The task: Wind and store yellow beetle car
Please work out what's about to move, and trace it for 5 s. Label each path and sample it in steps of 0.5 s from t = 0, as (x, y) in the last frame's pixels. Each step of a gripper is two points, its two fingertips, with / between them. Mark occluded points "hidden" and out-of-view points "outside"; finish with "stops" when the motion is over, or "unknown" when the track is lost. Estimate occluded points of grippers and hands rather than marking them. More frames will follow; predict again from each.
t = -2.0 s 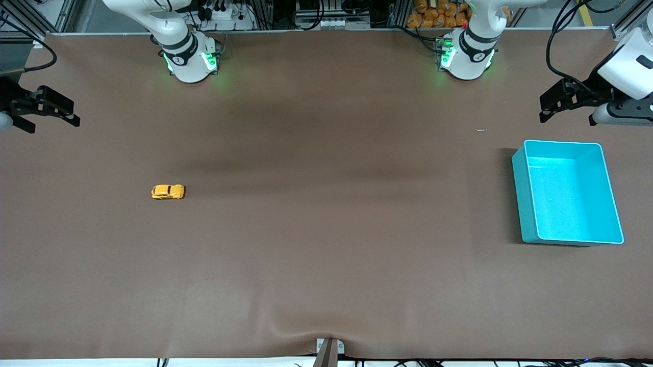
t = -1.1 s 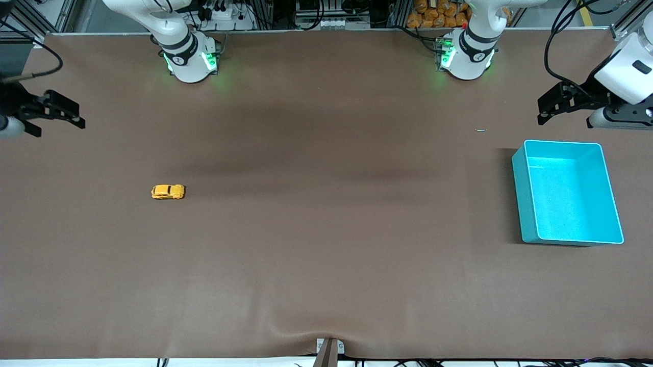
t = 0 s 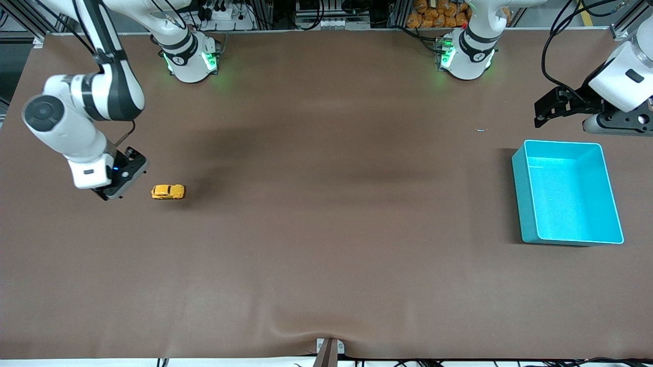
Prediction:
yellow toy beetle car: (168, 192) (168, 192) (168, 192) (168, 192) (168, 192) (168, 192) (168, 192) (162, 192) (154, 192) (142, 192) (128, 191)
robot's right gripper: (120, 196)/(142, 173) (144, 204)/(152, 180) (155, 203)/(158, 182) (160, 201)/(163, 183) (163, 198)/(165, 184) (164, 196)/(165, 186) (164, 196)/(165, 186) (162, 196)/(163, 186) (152, 196)/(153, 186) (139, 196)/(140, 186) (123, 195)/(125, 185)

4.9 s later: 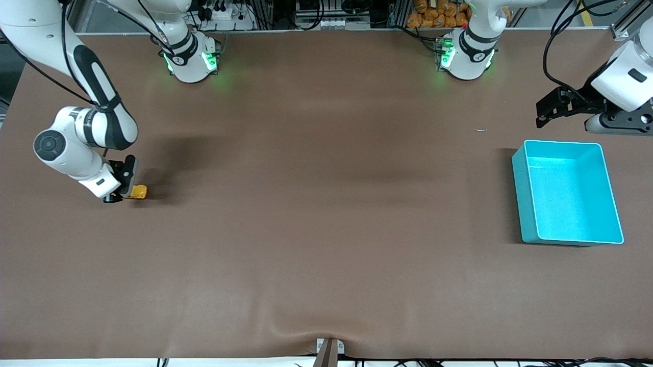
yellow toy beetle car: (131, 192) (120, 190) (113, 190) (108, 189) (105, 189) (102, 189) (116, 189) (168, 189) (320, 183) (472, 167) (493, 162)
robot's left gripper: (540, 124)/(584, 127) (540, 124)/(584, 127) (540, 124)/(584, 127) (540, 124)/(584, 127) (538, 124)/(582, 127) (539, 126)/(583, 128) (543, 131)/(585, 129) (533, 130)/(575, 128) (528, 132)/(568, 126) (510, 129)/(543, 116) (503, 137)/(525, 114)
robot's right gripper: (126, 195)/(128, 185) (114, 194)/(117, 184) (106, 193)/(109, 183) (101, 193)/(104, 183) (97, 193)/(100, 182) (96, 193)/(98, 183) (95, 194)/(98, 182) (84, 198)/(90, 173) (77, 197)/(84, 172) (78, 197)/(86, 172) (64, 209)/(76, 182)

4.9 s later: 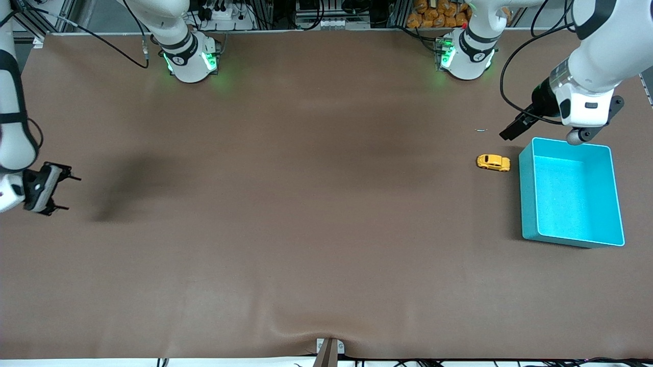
yellow toy beetle car: (493, 162) (493, 162) (493, 162) (493, 162) (493, 162) (493, 162) (493, 162) (492, 164) (489, 170) (500, 178) (528, 182)
robot's left gripper: (504, 136)/(527, 114) (498, 144)/(511, 117) (499, 150)/(505, 123) (506, 155)/(506, 129) (498, 166)/(497, 143) (491, 172)/(491, 149) (494, 173)/(495, 150) (492, 170)/(493, 158) (483, 176)/(485, 165) (496, 184)/(501, 173) (523, 188)/(532, 177)
robot's right gripper: (67, 207)/(78, 180) (69, 229)/(87, 200) (87, 225)/(116, 200) (83, 201)/(121, 190) (65, 189)/(106, 189) (37, 159)/(81, 160) (26, 142)/(72, 142) (37, 143)/(80, 143) (47, 141)/(87, 141) (46, 140)/(86, 140) (36, 132)/(75, 134)

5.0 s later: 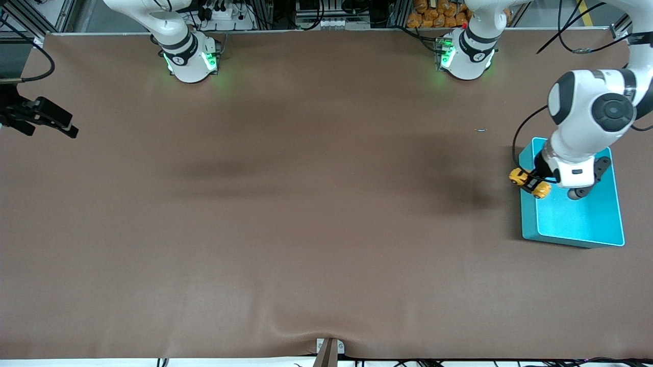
yellow toy beetle car: (530, 182) (559, 185) (573, 185) (586, 184) (586, 186) (576, 192) (568, 195) (566, 197) (564, 200) stops
robot's left gripper: (524, 188)/(533, 177) (551, 187)/(564, 179) (565, 187)/(580, 183) (579, 182)/(595, 182) (579, 186)/(594, 186) (567, 190)/(581, 191) (561, 192)/(575, 192) (559, 195)/(573, 196) (556, 200)/(570, 201) (552, 201)/(576, 202) (553, 202)/(582, 203)
robot's right gripper: (35, 132)/(75, 134) (23, 129)/(63, 132) (29, 129)/(69, 132) (27, 129)/(68, 131) (25, 129)/(66, 131) (23, 128)/(63, 131) (4, 125)/(45, 130) outside/(35, 129) stops

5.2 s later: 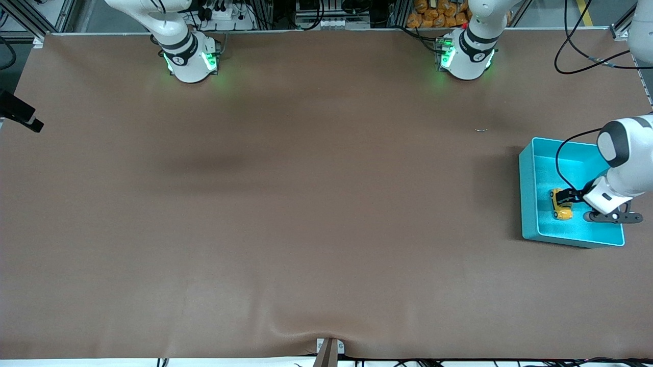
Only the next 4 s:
robot's left gripper: (559, 203)/(589, 204) (571, 199)/(604, 198) (570, 187)/(606, 186) (557, 179)/(595, 176) (545, 153)/(584, 151) (530, 118)/(573, 120) (532, 125)/(575, 128) stops

